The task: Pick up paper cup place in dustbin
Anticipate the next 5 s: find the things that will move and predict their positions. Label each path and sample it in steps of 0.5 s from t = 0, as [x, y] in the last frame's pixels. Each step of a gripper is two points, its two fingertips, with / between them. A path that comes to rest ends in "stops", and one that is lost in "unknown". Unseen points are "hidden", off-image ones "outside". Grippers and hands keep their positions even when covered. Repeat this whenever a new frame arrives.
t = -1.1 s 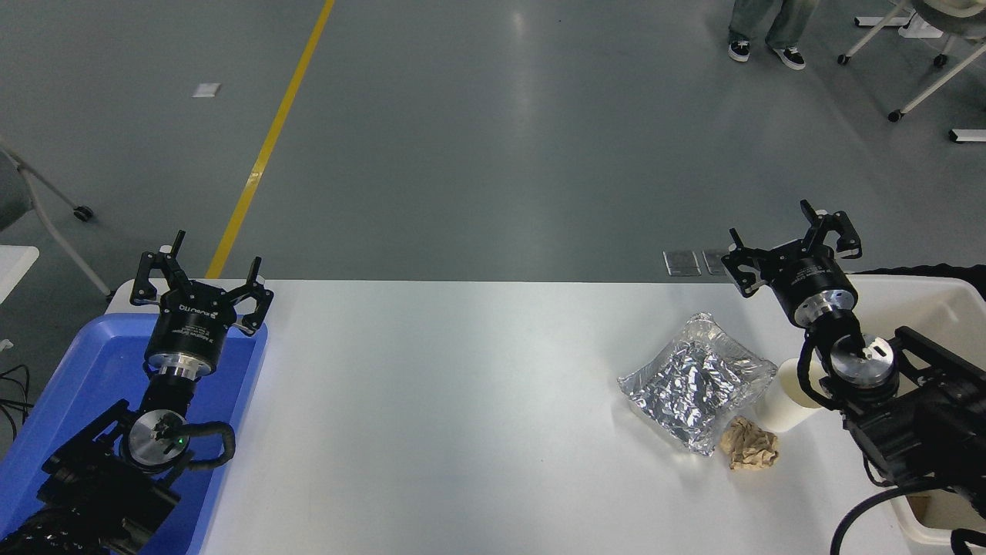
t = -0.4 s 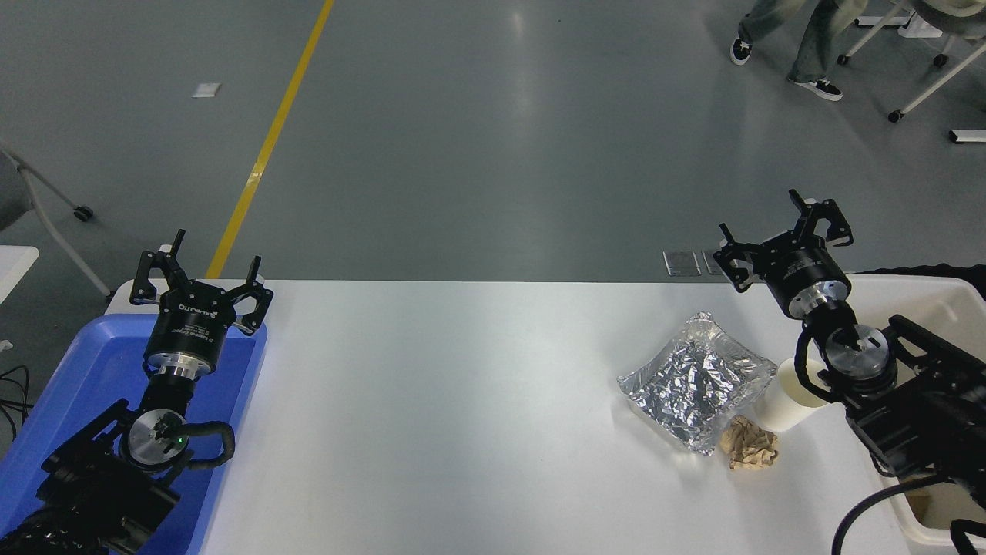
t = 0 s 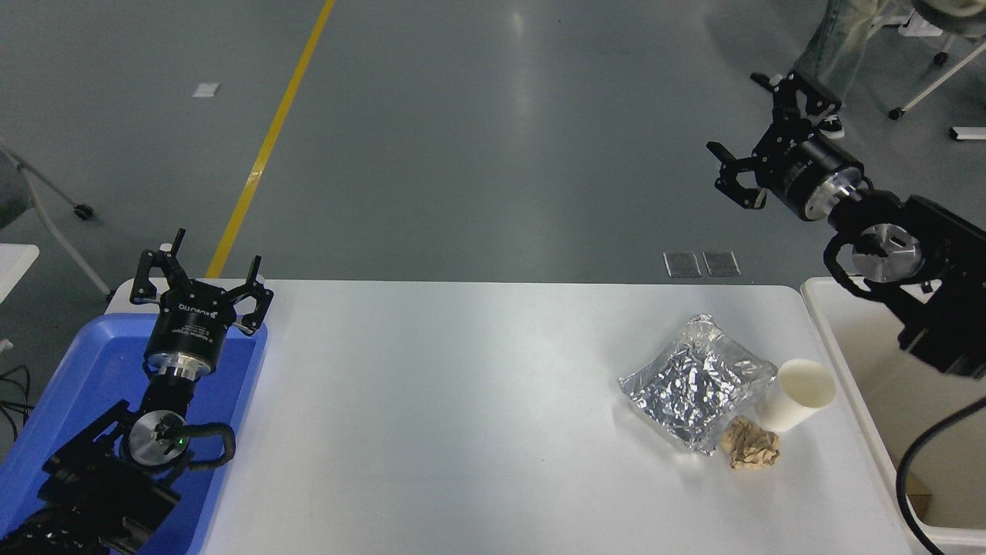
white paper cup: [795, 395] [795, 395] [795, 395] [795, 395] [795, 395] [795, 395] [795, 395] [796, 395] [799, 396] [811, 381] [839, 309]
robot's right gripper: [755, 98]/[708, 157] [657, 49]/[668, 118] [561, 228]/[625, 238] [687, 336]/[758, 313] [739, 319]/[820, 323] [763, 315]/[843, 320] [807, 349]/[877, 347] [820, 382]/[880, 381] [841, 391]/[841, 391] [837, 386]/[837, 386] [869, 269]/[869, 269]

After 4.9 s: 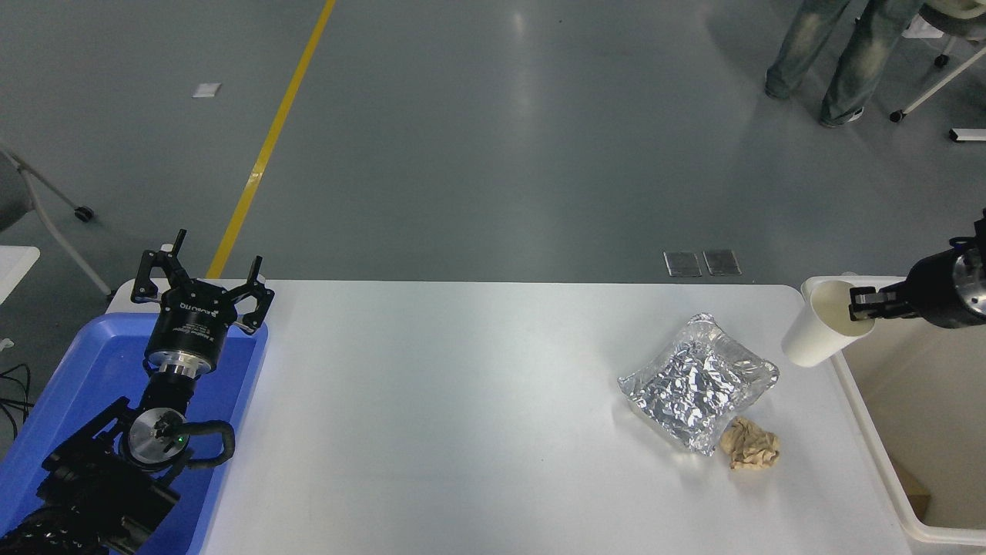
white paper cup: [824, 324] [901, 251] hidden [957, 381] [925, 403] [873, 441] hidden hidden hidden hidden hidden
robot's right gripper: [862, 299]/[862, 299] [901, 213]/[901, 213] outside outside [973, 414]/[977, 415] [922, 351]/outside [896, 163]/[949, 201] [848, 32]/[878, 95] [674, 133]/[737, 150] [655, 338]/[727, 326] [654, 348]/[733, 353]

